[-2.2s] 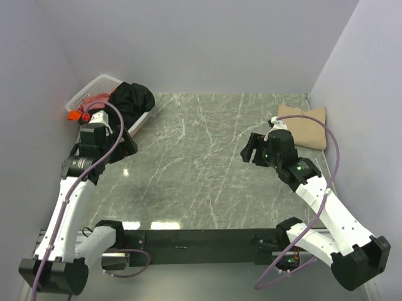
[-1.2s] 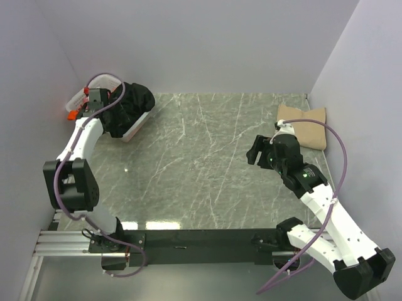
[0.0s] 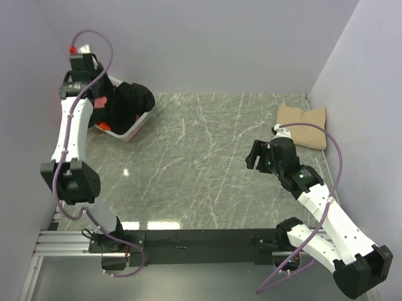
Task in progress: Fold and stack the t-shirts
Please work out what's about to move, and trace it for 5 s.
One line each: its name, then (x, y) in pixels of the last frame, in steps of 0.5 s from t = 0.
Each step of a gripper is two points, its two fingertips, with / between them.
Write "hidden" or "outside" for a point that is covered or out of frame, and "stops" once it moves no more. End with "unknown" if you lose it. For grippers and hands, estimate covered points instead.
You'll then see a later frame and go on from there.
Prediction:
black t-shirt: (121, 105) (156, 125) (190, 145) (206, 191) (206, 193) (206, 193) (206, 193) (208, 190) (212, 188) (214, 187) (214, 184)
robot's left gripper: (114, 89)/(114, 89) (147, 53)/(147, 53) (171, 67)/(171, 67) (166, 154)/(182, 145) (149, 185)/(167, 176) (148, 194)/(166, 186) (149, 194)/(166, 185) (148, 191)/(166, 183) (157, 184)/(172, 177) (160, 187)/(168, 184) (166, 187)/(166, 187)
robot's right gripper: (246, 159)/(263, 161) (245, 158)/(262, 160) (245, 157)/(261, 160) (245, 160)/(261, 162) (214, 191)/(228, 188) (201, 223)/(214, 215) (199, 227)/(208, 221) (219, 192)/(219, 192) (259, 180)/(259, 180) (259, 179)/(259, 179) (259, 176)/(259, 176)

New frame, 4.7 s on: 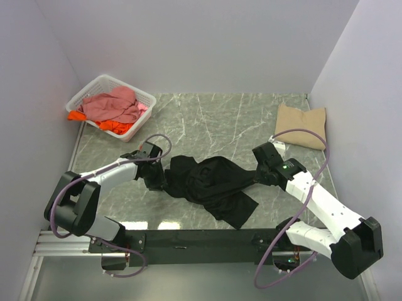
black t-shirt: (214, 187) (215, 181) (207, 148) (201, 133) (202, 120) (187, 137) (204, 171) (198, 172) (203, 116) (220, 108) (207, 175)
robot's left gripper: (163, 189)/(168, 187) (158, 150)/(158, 150) (123, 107)/(123, 107) (115, 84)/(115, 84) (120, 65)/(120, 65) (115, 106)/(115, 106) (91, 114)/(91, 114) (143, 91)/(143, 91) (151, 58)/(151, 58) (122, 67)/(122, 67) (91, 116)/(91, 116)
robot's right gripper: (259, 179)/(259, 179) (263, 156)/(263, 156) (277, 117)/(277, 117) (285, 98)/(285, 98) (275, 81)/(275, 81) (269, 136)/(269, 136) (308, 138)/(308, 138) (275, 122)/(275, 122) (289, 78)/(289, 78) (314, 96)/(314, 96) (334, 133)/(334, 133)

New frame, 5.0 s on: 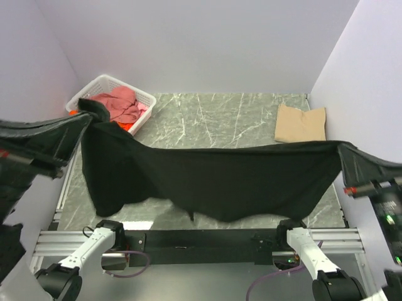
black t-shirt: (207, 174) (204, 190) (208, 181) (209, 181) (209, 181) (207, 172) (204, 163) (203, 160) stops
robot's left gripper: (88, 118)/(88, 118) (166, 98)/(166, 98) (163, 102)/(181, 99) (157, 119)/(176, 113) (167, 152)/(183, 144) (170, 137)/(187, 131) (168, 124)/(184, 119) (167, 124)/(184, 120) (158, 167)/(179, 163) (151, 209)/(166, 203) (156, 225)/(169, 219)
robot's right gripper: (337, 134)/(337, 134) (284, 118)/(284, 118) (253, 104)/(266, 109) (255, 118)/(272, 124) (243, 149)/(259, 155) (240, 148)/(255, 154) (237, 137)/(252, 144) (231, 139)/(246, 145) (236, 155)/(252, 161) (240, 162)/(256, 168) (240, 163)/(256, 169)

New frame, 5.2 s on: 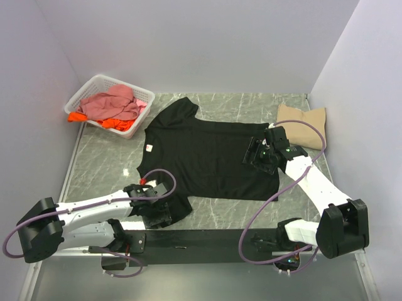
robot's left gripper: (158, 226)/(169, 222) (159, 226)/(164, 224) (161, 223)/(161, 223) (166, 213)/(166, 213) (166, 214)/(166, 214) (164, 215)/(164, 215) (163, 216)/(163, 216) (157, 220)/(157, 220) (159, 214)/(159, 214) (172, 169)/(172, 169) (171, 149)/(171, 149)
robot's right gripper: (240, 163)/(256, 169) (240, 163)/(257, 169) (254, 175)/(272, 186) (270, 184)/(284, 198) (273, 193)/(281, 202) (274, 196)/(278, 200) (271, 199)/(271, 199) (277, 199)/(277, 199) (279, 204)/(279, 204) (273, 185)/(273, 185) (269, 164)/(269, 164)

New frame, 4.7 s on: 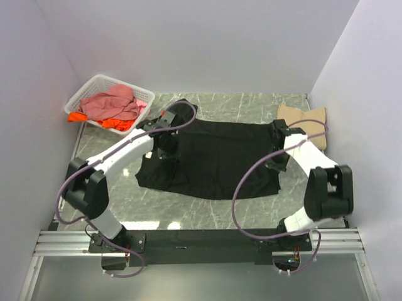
black t-shirt: (205, 156) (205, 150) (205, 148) (205, 147) (205, 147) (205, 147) (205, 147) (204, 150) (203, 156) stops
robot's left gripper: (174, 160)/(174, 160) (172, 142)/(172, 142) (167, 134)/(167, 134) (164, 135)/(164, 135) (153, 131)/(173, 127) (148, 166)/(167, 162) (148, 166)/(167, 161) (145, 171)/(164, 166) (140, 181)/(159, 175) (143, 160)/(162, 152) (156, 155)/(173, 148)
robot's right gripper: (272, 175)/(272, 175) (269, 158)/(269, 158) (271, 153)/(271, 153) (271, 150)/(271, 150) (268, 145)/(279, 149) (271, 164)/(281, 169) (270, 170)/(278, 174) (270, 175)/(276, 178) (270, 182)/(277, 186) (268, 160)/(275, 163) (264, 162)/(270, 166)

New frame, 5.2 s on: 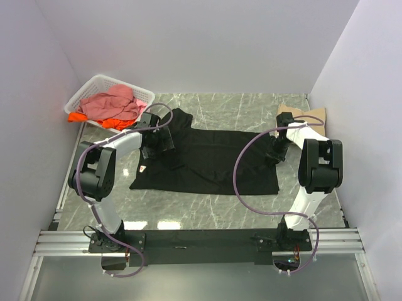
robot's left gripper: (158, 157)/(175, 150) (156, 157)/(174, 149) (155, 154)/(173, 147) (165, 168)/(181, 162) (169, 169)/(181, 166) (175, 164)/(177, 164) (179, 155)/(180, 155) (180, 154)/(196, 153) (179, 146)/(198, 144) (175, 146)/(194, 142) (174, 137)/(191, 131)
robot's right gripper: (266, 164)/(268, 166) (272, 167)/(272, 167) (270, 163)/(277, 165) (271, 154)/(279, 157) (270, 159)/(278, 163) (271, 161)/(279, 165) (270, 166)/(278, 170) (269, 167)/(277, 171) (269, 167)/(277, 171) (268, 167)/(275, 171) (257, 158)/(265, 161)

